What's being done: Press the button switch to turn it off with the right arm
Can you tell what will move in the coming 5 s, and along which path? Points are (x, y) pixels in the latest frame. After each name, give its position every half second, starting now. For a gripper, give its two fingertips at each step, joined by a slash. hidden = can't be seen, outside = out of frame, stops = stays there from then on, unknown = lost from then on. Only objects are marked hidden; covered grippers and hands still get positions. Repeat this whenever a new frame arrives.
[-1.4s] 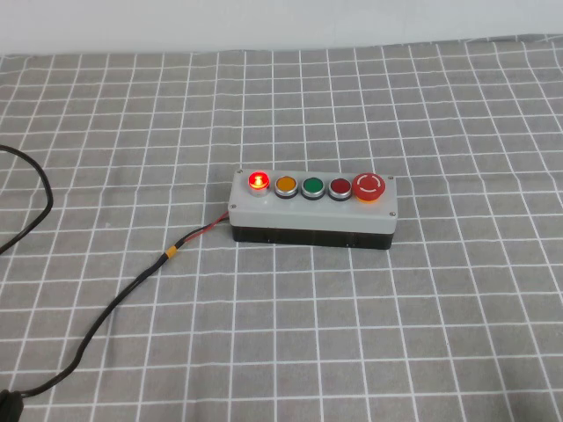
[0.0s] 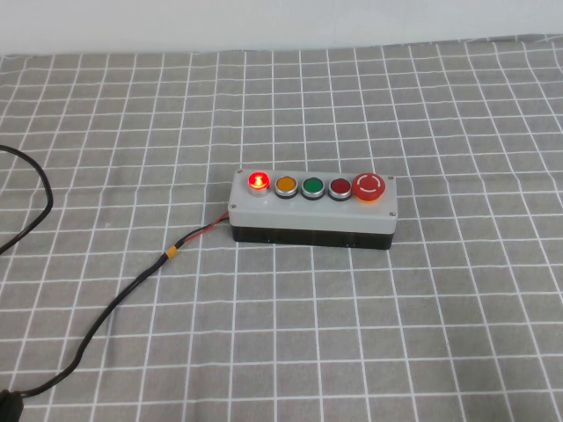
black robot gripper: outside outside outside outside outside (237, 175)/(232, 166) (233, 185)/(229, 176) (241, 175)/(237, 165) (292, 98)/(284, 85) (403, 113)/(396, 98) outside

